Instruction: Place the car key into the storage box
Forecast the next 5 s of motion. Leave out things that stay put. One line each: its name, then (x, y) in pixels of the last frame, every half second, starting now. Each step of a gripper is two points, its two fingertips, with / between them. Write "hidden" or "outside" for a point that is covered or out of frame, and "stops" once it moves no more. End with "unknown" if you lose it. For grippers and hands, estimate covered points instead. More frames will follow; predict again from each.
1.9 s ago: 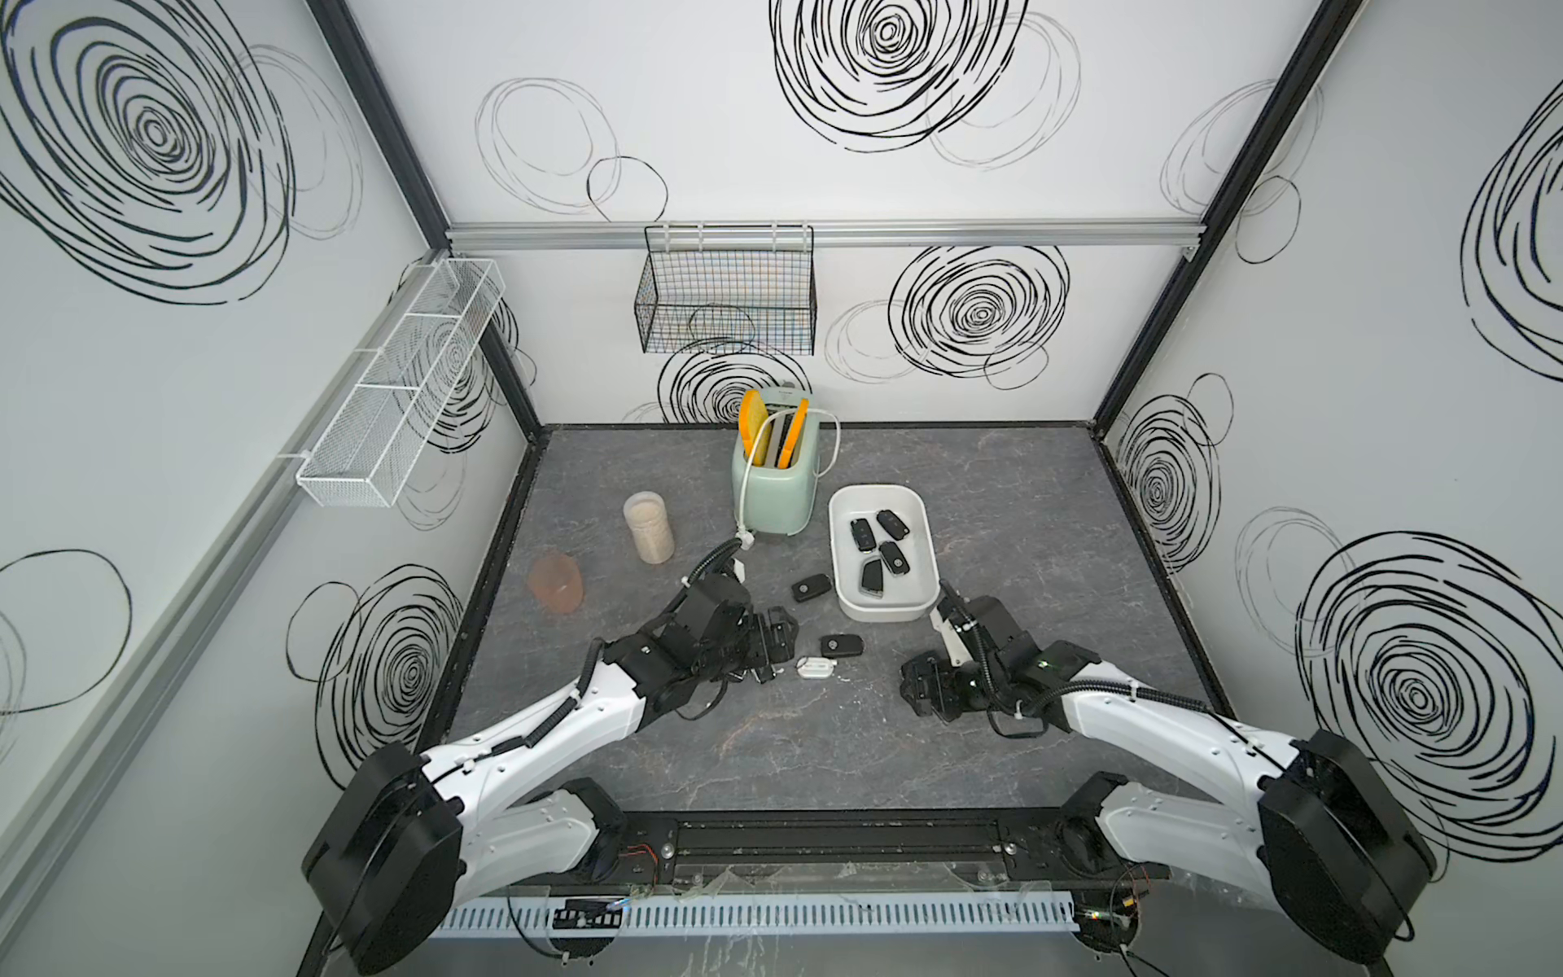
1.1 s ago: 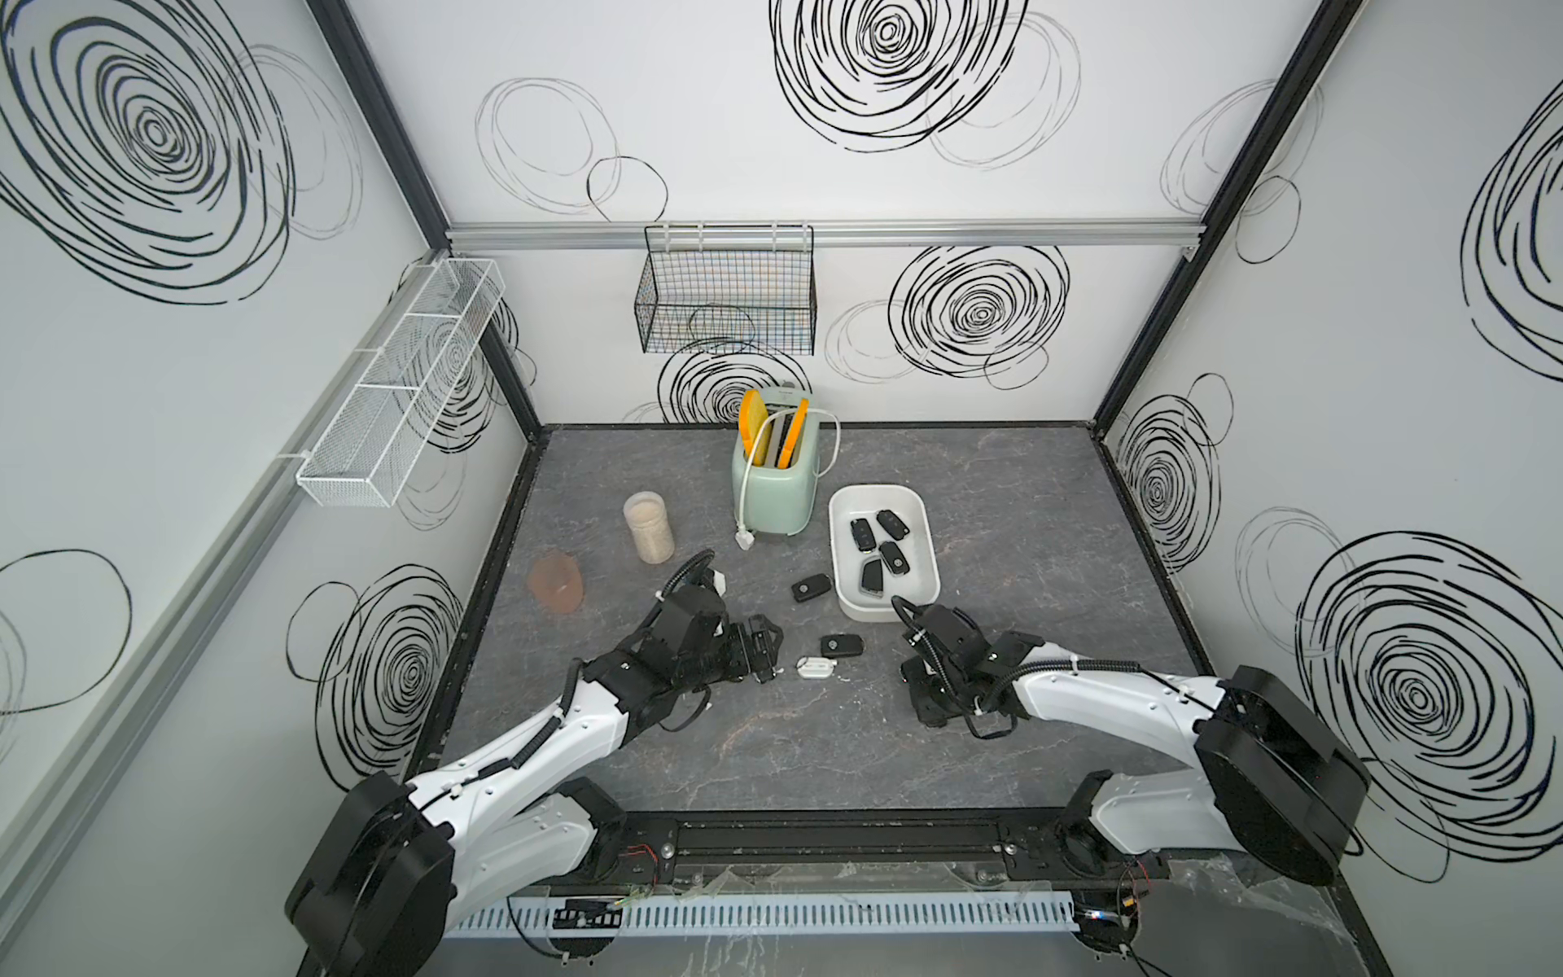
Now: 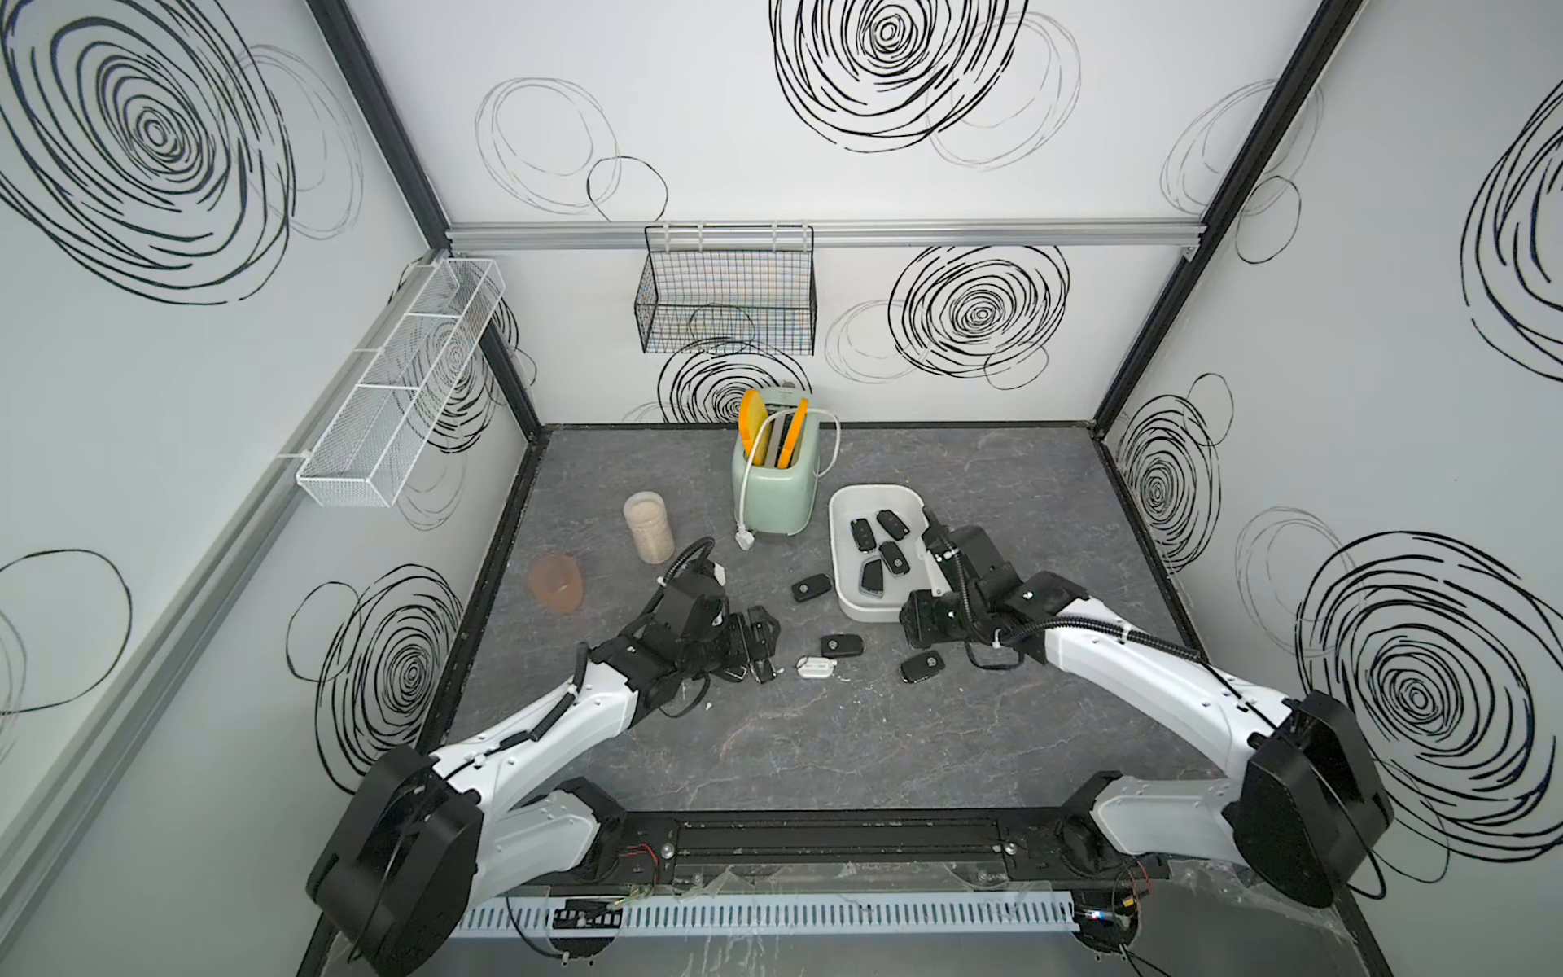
left gripper: (774, 650)/(769, 616) (765, 618)/(758, 586) (755, 618)/(746, 586) (756, 621)/(749, 589) (758, 624)/(752, 592) (772, 627)/(769, 596) (792, 634)/(802, 599) (810, 628)/(825, 595) (821, 625)/(836, 597) (816, 615)/(830, 591) (816, 610)/(826, 591)
right gripper: (911, 637)/(904, 620) (874, 580)/(869, 563) (849, 565)/(842, 548) (847, 554)/(841, 533) (847, 544)/(842, 517) (854, 542)/(845, 512) (884, 579)/(872, 547) (919, 613)/(895, 580) (929, 620)/(902, 586) stops

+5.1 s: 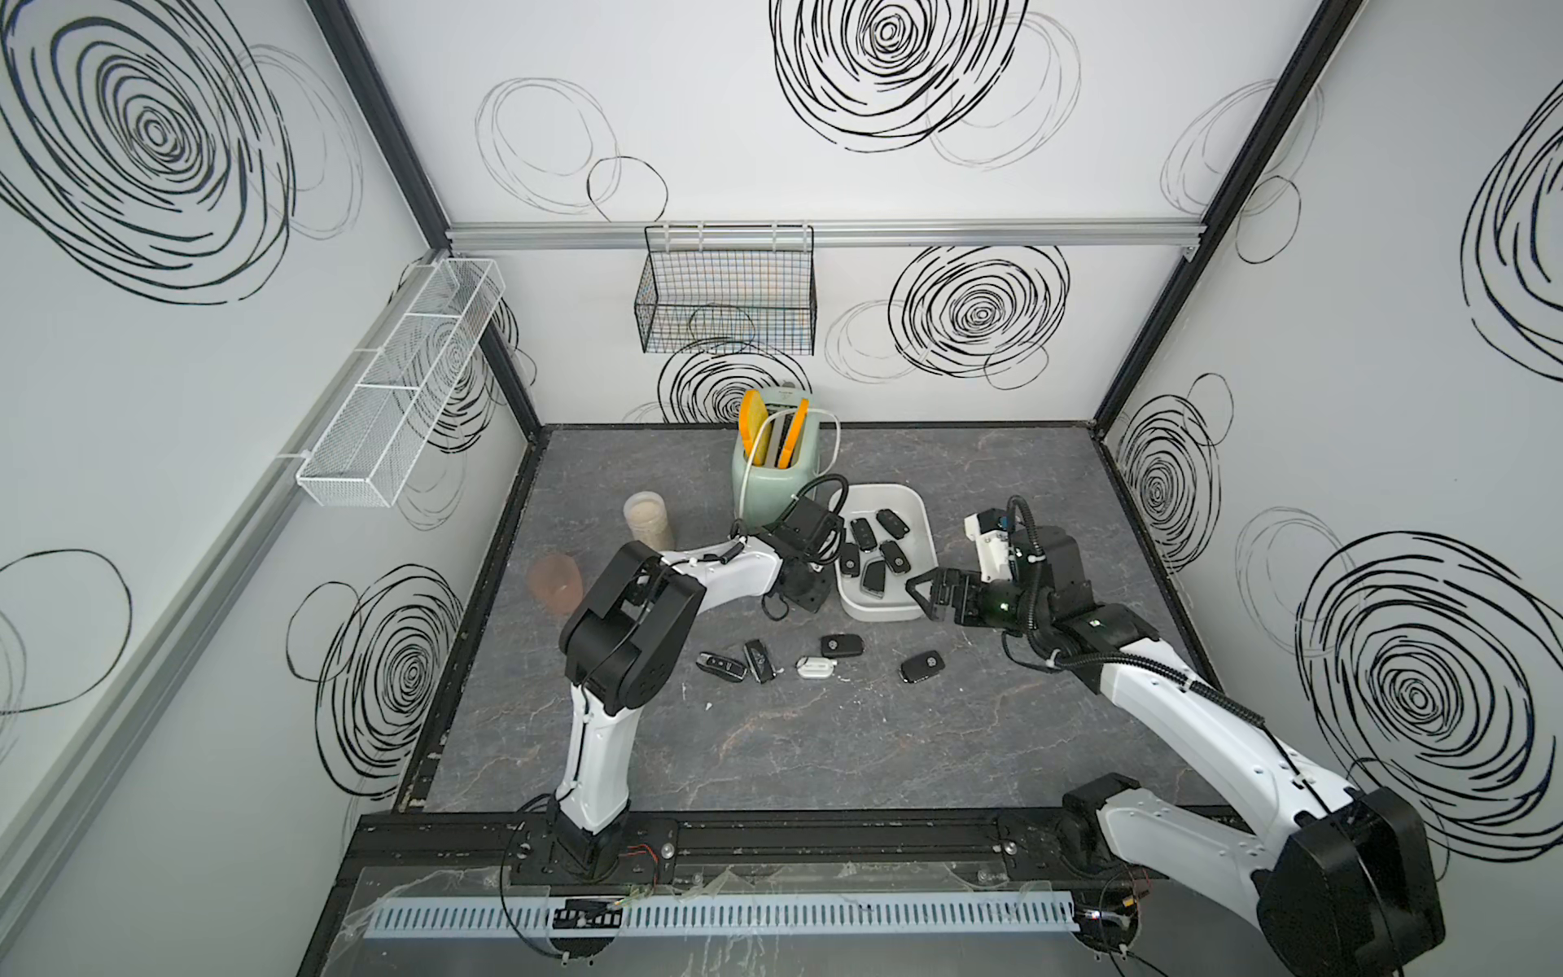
left gripper: (816, 608)/(825, 591) (811, 591)/(821, 574) (850, 574)/(860, 557) (866, 578)/(878, 560) (873, 585)/(890, 566) (874, 595)/(892, 574) (846, 615)/(860, 589) (818, 634)/(827, 604) (791, 652)/(795, 617) (773, 658)/(772, 619) (768, 657)/(765, 618)
right gripper: (933, 618)/(906, 584) (933, 618)/(906, 584) (937, 620)/(912, 586) (942, 623)/(918, 588) (948, 625)/(924, 590) (949, 632)/(926, 595) (934, 651)/(915, 616) (918, 671)/(905, 638) (903, 685)/(895, 651) stops

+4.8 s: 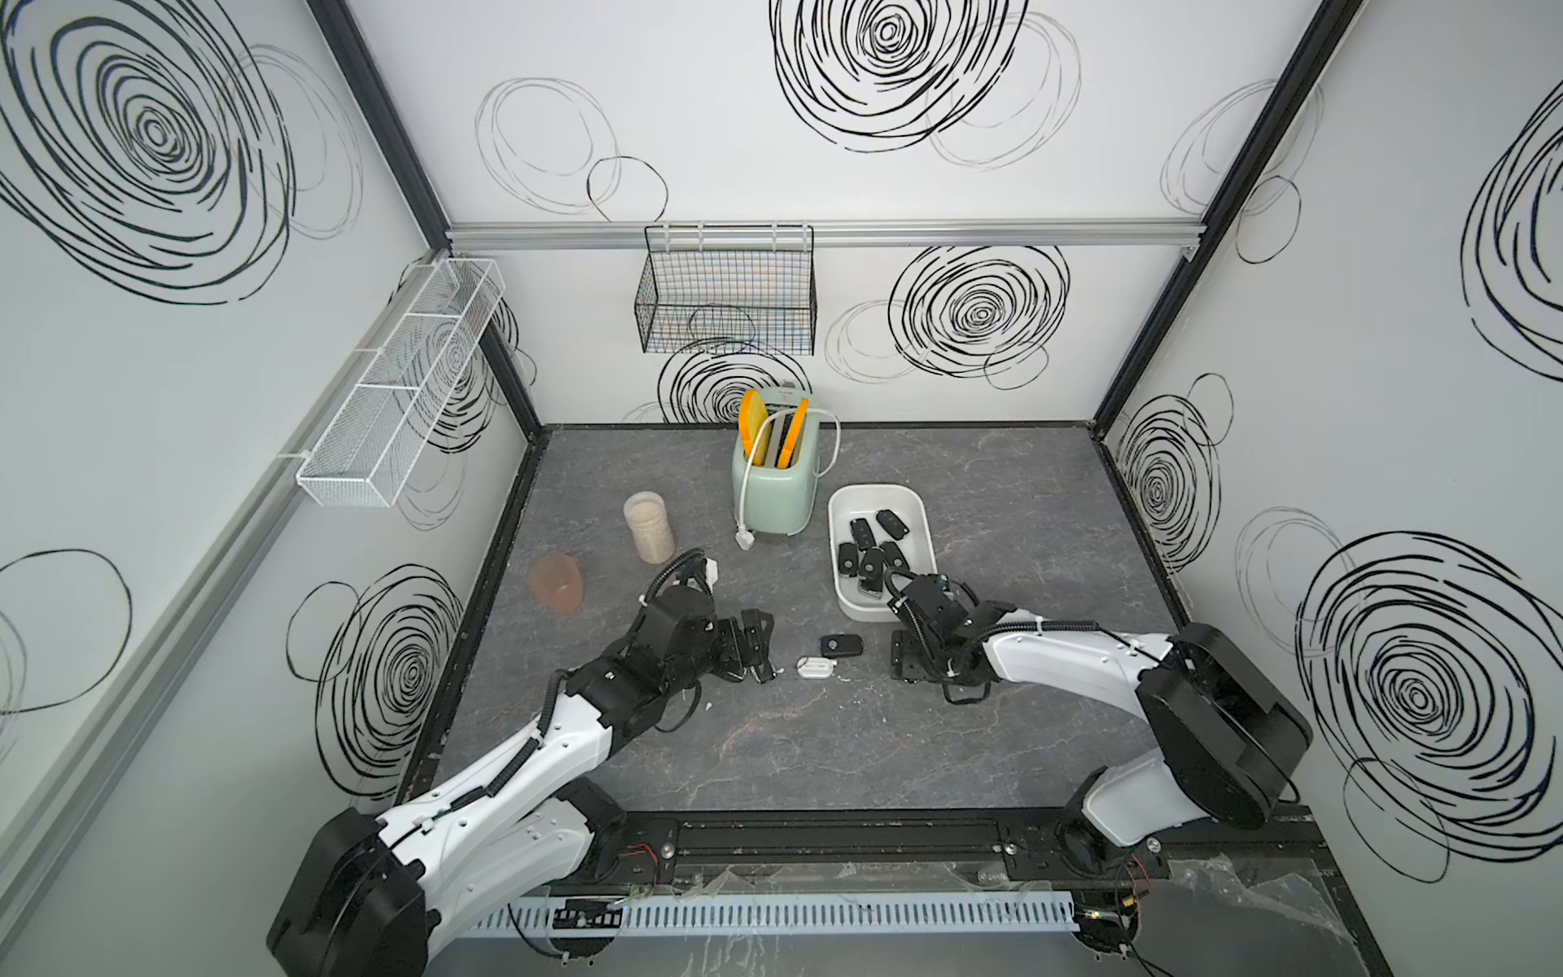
left gripper: (767, 657)/(764, 618) (769, 657)/(767, 618) (769, 657)/(767, 618) (769, 657)/(767, 618) (774, 657)/(772, 618) (772, 655)/(768, 616) (767, 655)/(761, 616) (760, 658)/(752, 619) (753, 659)/(746, 620) (737, 658)/(729, 618) (725, 655)/(716, 618)
right gripper: (896, 679)/(896, 642) (916, 694)/(913, 657) (921, 686)/(918, 667) (923, 679)/(921, 662) (952, 630)/(947, 613) (914, 599)/(907, 582) (894, 586)/(887, 569) (884, 589)/(875, 563) (885, 563)/(877, 529) (871, 619)/(850, 585) (847, 692)/(821, 661)

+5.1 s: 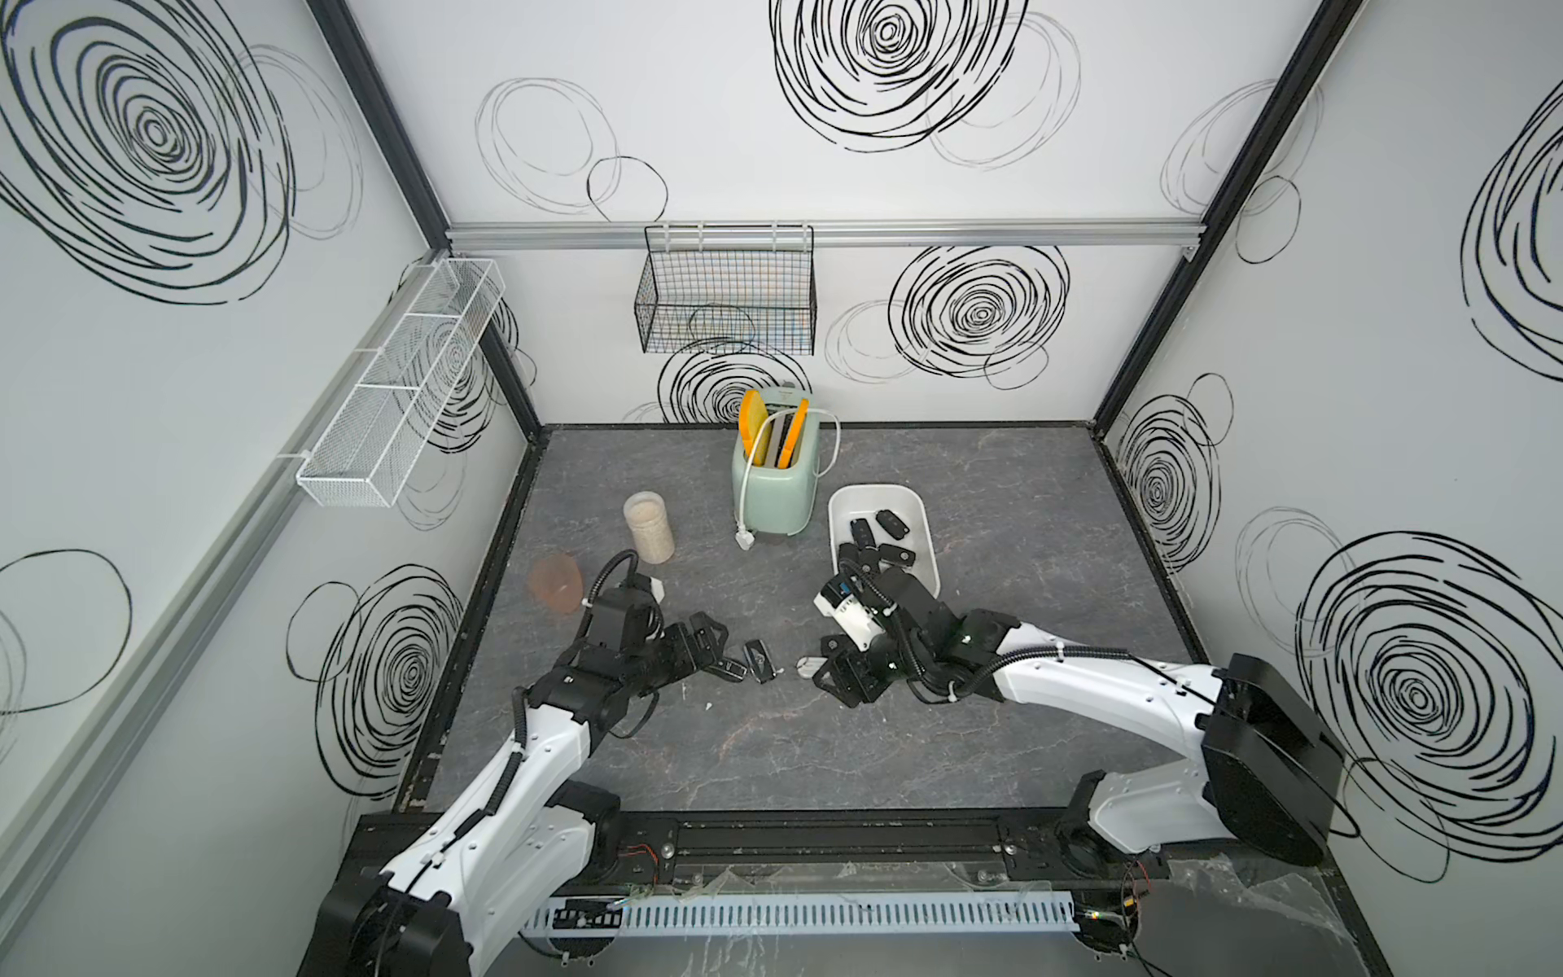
right gripper: (843, 706)/(816, 677) (841, 717)/(814, 693) (835, 713)/(808, 688) (820, 701)/(794, 676) (808, 701)/(784, 675) (809, 705)/(787, 681) (823, 711)/(804, 691) (824, 712)/(807, 697) (835, 686)/(819, 671) (863, 618)/(849, 604) (873, 560)/(864, 543)

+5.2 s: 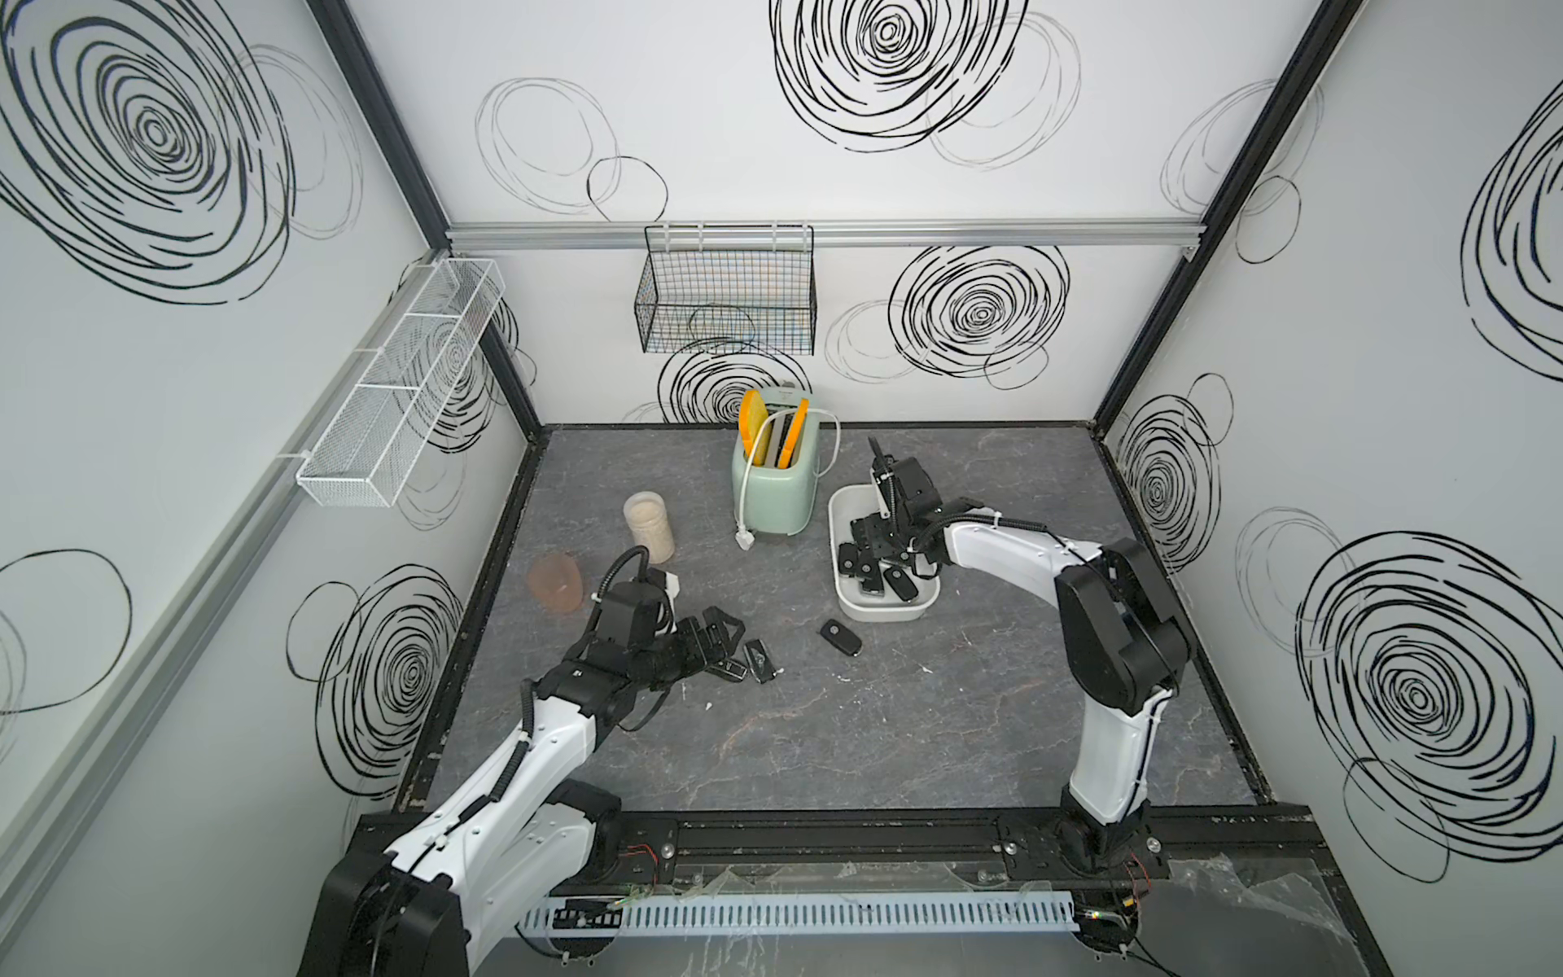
left gripper: (735, 650)/(728, 613) (733, 645)/(728, 608) (737, 641)/(730, 604) (777, 655)/(772, 617) (851, 680)/(848, 646) (886, 686)/(887, 652) (890, 670)/(891, 636) (890, 650)/(890, 618) (872, 646)/(872, 621) (865, 645)/(865, 626) (850, 643)/(852, 625)
right gripper: (864, 545)/(857, 528) (862, 540)/(855, 523) (860, 540)/(853, 513) (877, 536)/(868, 504) (913, 589)/(899, 550) (936, 660)/(909, 618) (940, 685)/(909, 643) stops

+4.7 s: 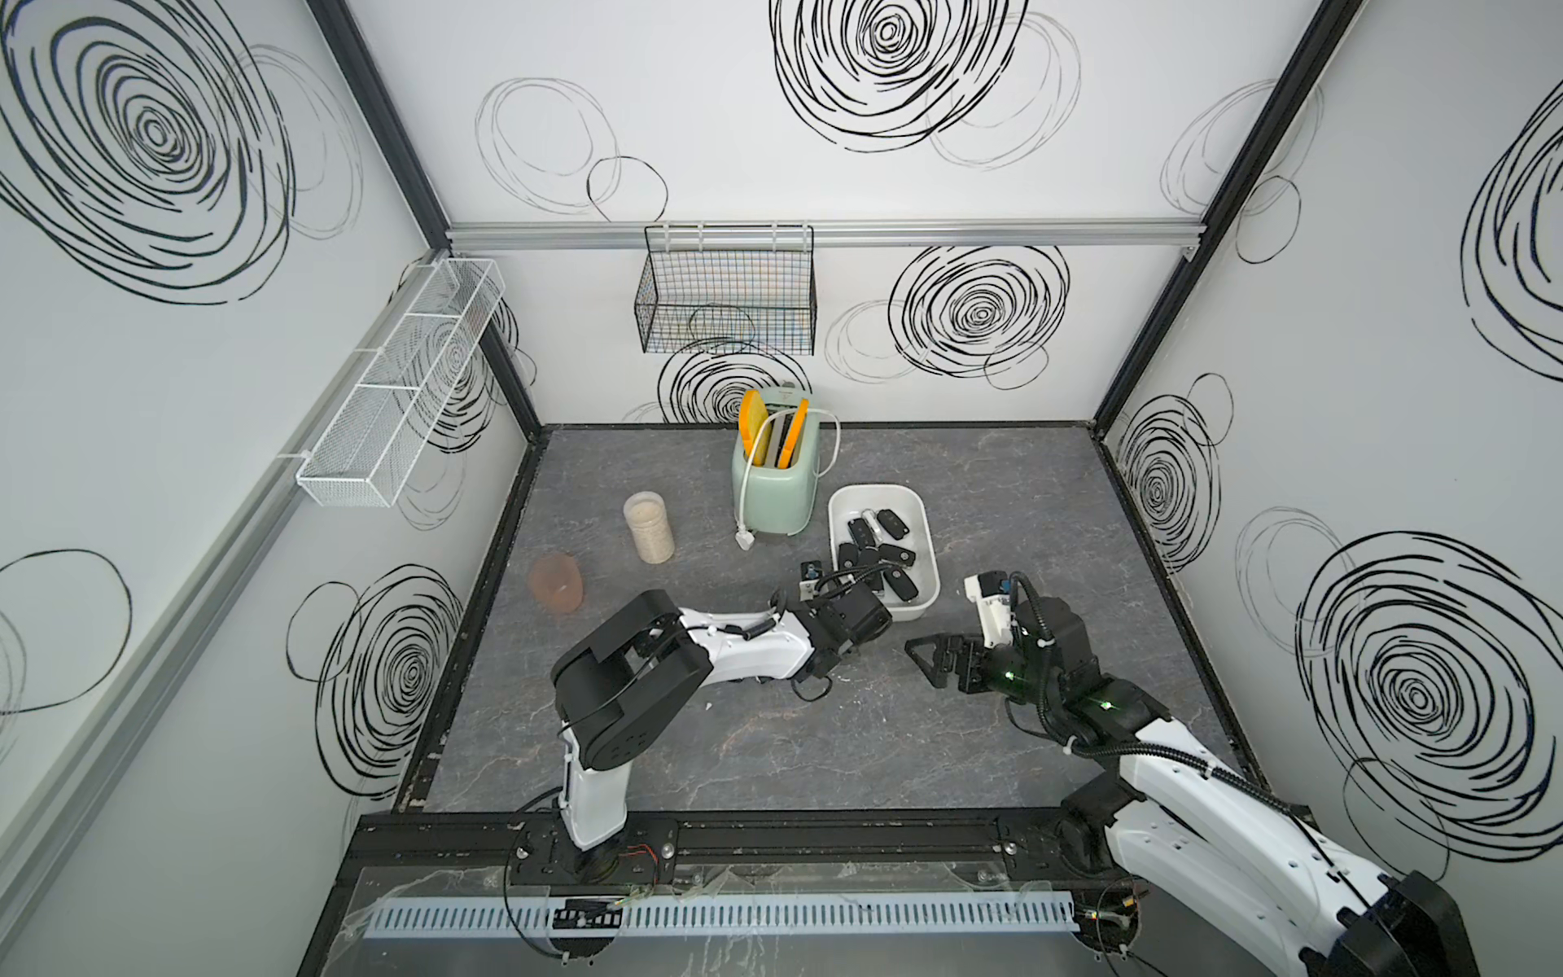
black car key: (847, 559) (847, 559) hidden hidden (847, 559) (847, 559) (847, 559) (847, 561) (846, 563) (843, 581) (813, 645)
black car key: (867, 562) (867, 562) hidden hidden (867, 562) (867, 562) (867, 562) (866, 563) (863, 565) (860, 584) (833, 645)
black oval car key: (899, 584) (899, 584) (899, 584) (899, 584) (899, 584) (899, 584) (899, 584) (898, 584) (897, 586) (899, 603) (874, 662)
black rectangular car key: hidden hidden hidden hidden hidden hidden hidden hidden hidden (860, 564) (828, 623)
white storage box: (882, 552) (882, 552) (882, 552) (882, 552) (882, 552) (882, 552) (882, 552) (881, 553) (880, 556) (877, 574) (852, 633)
left gripper: (864, 645)/(864, 628) (843, 641)/(846, 624) (851, 617)/(857, 601) (887, 574)/(894, 559) (877, 554)/(884, 540) (872, 559)/(891, 540) (870, 563)/(890, 538) (832, 586)/(844, 555) (768, 621)/(770, 585) (716, 655)/(708, 613) (706, 659)/(701, 616)
right gripper: (935, 684)/(906, 645) (934, 682)/(904, 645) (933, 681)/(904, 645) (933, 681)/(904, 645) (935, 679)/(906, 642) (940, 679)/(913, 640) (939, 632)/(920, 600) (936, 607)/(924, 580) (932, 597)/(927, 573) (930, 608)/(928, 589) (913, 664)/(909, 642)

